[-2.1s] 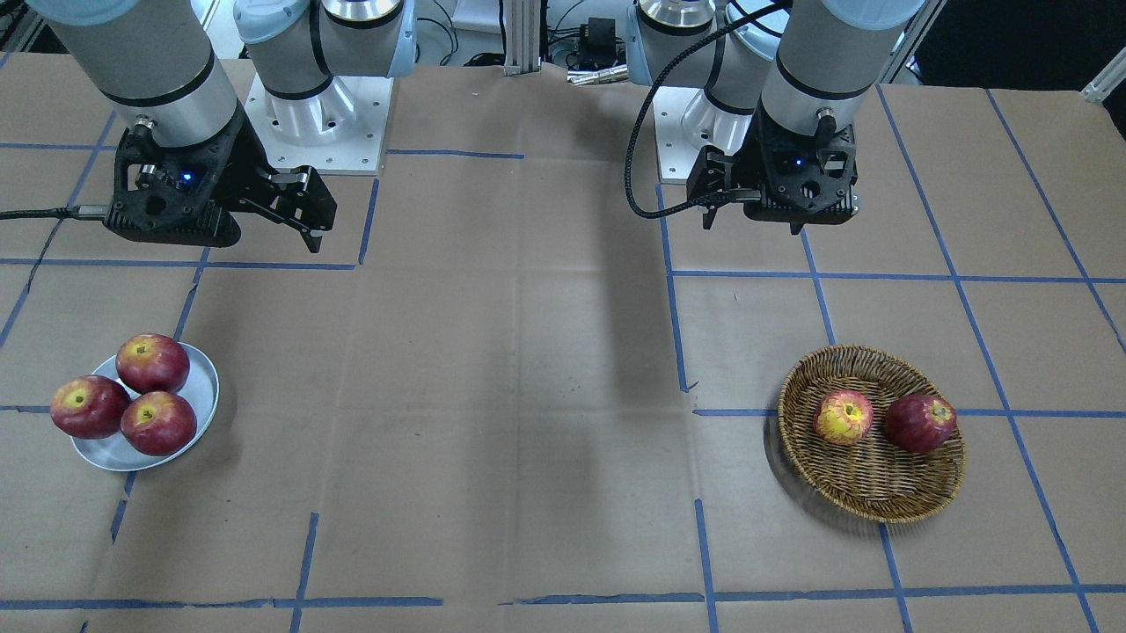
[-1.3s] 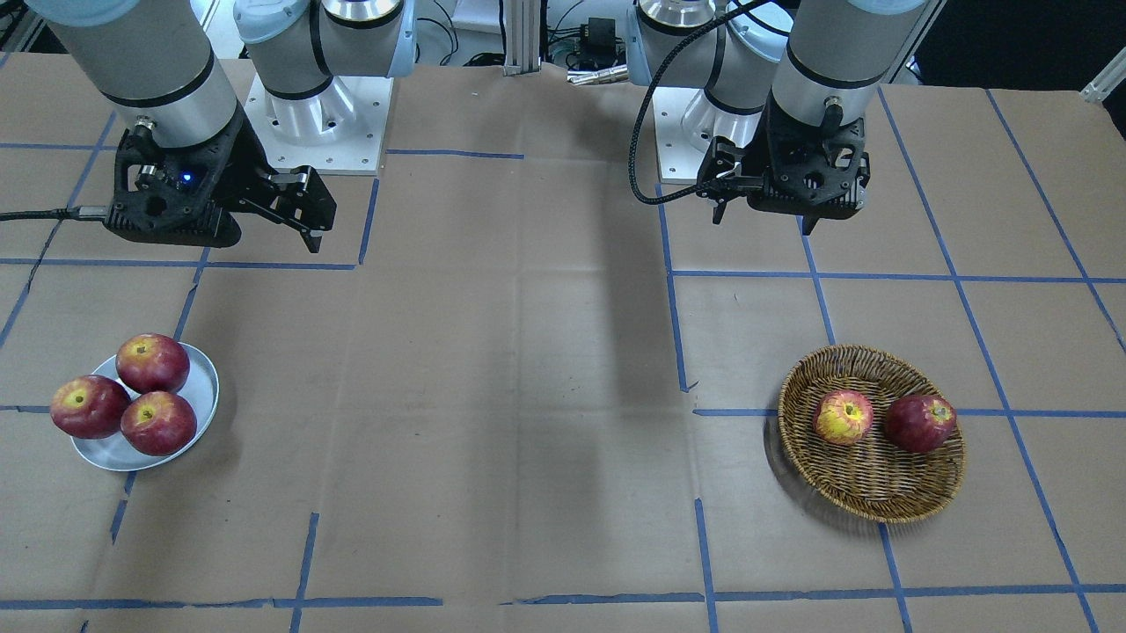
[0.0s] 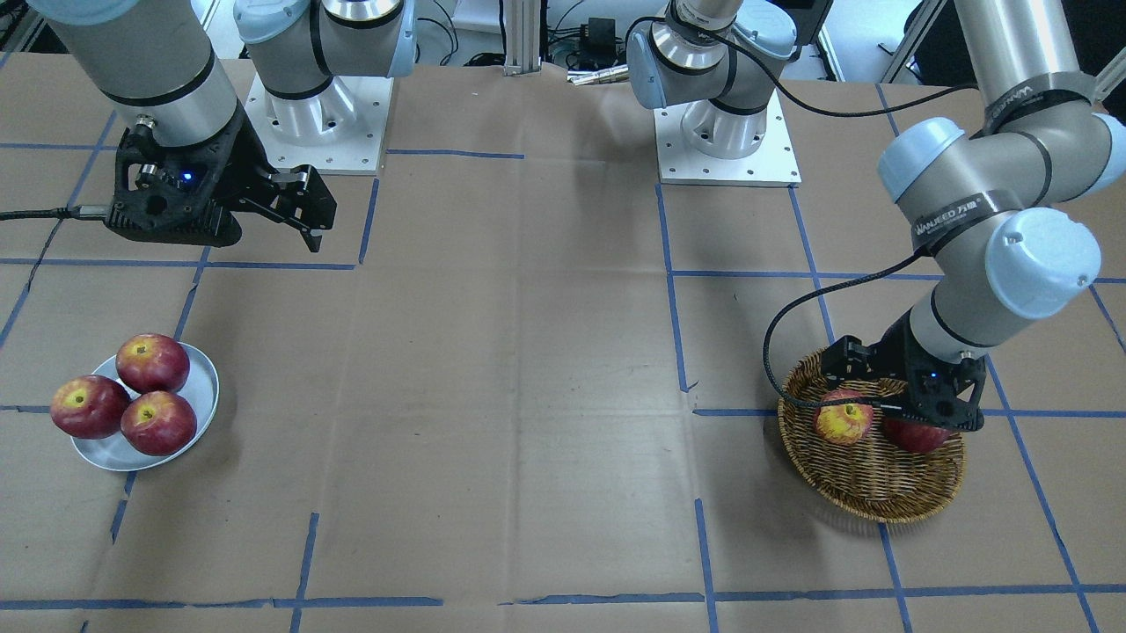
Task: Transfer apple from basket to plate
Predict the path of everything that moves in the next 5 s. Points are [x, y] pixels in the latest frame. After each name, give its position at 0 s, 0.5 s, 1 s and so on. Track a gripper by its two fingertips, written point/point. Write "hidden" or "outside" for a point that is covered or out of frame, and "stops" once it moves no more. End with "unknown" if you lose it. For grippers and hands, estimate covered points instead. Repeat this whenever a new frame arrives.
yellow-red apple: [844, 417] [846, 419] [847, 421] [848, 424] [788, 424] [644, 415] [550, 409] [534, 408] [521, 406] stops
robot's left gripper: [900, 395]/[831, 382] [876, 423]/[812, 408] [862, 425]/[802, 411] [859, 432]/[819, 423] [809, 429]/[763, 423] [652, 407]/[608, 410] [565, 407]/[525, 411] [543, 407]/[504, 411] [547, 403]/[493, 407] [561, 399]/[496, 402] [656, 363]/[583, 360]

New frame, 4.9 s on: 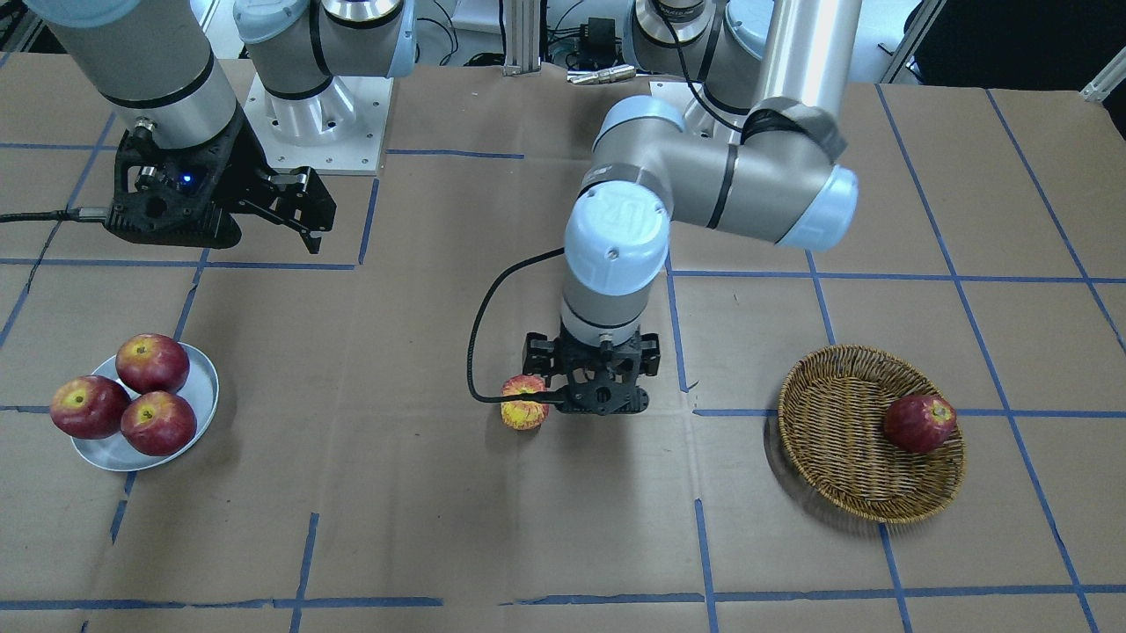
yellow-red apple: [524, 403] [524, 403] [524, 403] [524, 403] [524, 403] [524, 403] [524, 403] hidden [501, 383] [370, 370] [170, 349]
robot's left gripper: [622, 381]/[551, 380] [766, 249]/[684, 240] [845, 172]/[760, 159] [835, 173]/[755, 159] [836, 175]/[754, 162] [838, 178]/[756, 165] stops
robot's right gripper: [314, 245]/[226, 240] [315, 242]/[227, 237] [376, 268]/[289, 260] [523, 330]/[442, 319] [556, 378]/[484, 367] [552, 395]/[486, 387] [549, 406]/[487, 398] [546, 409]/[491, 402] [538, 406]/[497, 401] [422, 364]/[373, 359] [209, 349]/[155, 345]

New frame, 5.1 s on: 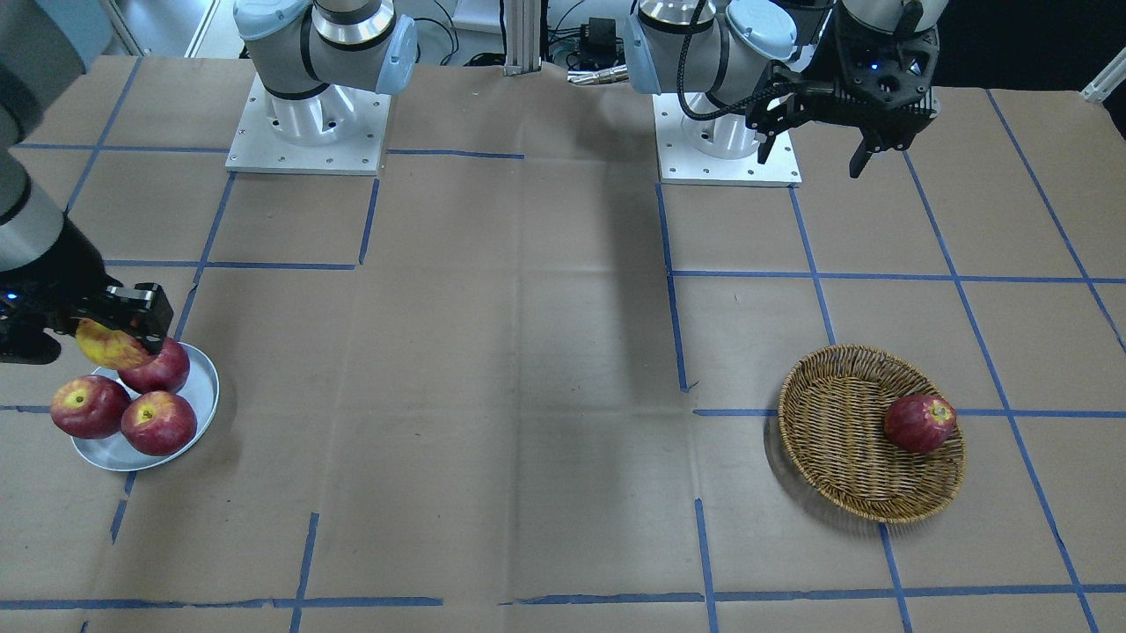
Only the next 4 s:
yellow-red apple: [111, 343] [78, 352] [83, 366] [93, 381] [108, 380] stops
robot's right gripper: [160, 345]/[107, 342] [111, 353]/[61, 353] [125, 378]/[79, 378] [130, 384]/[82, 383] [133, 381]/[57, 380] [125, 358]/[37, 356] [253, 276]/[164, 263] [310, 240]/[221, 232] [319, 229]/[231, 226]

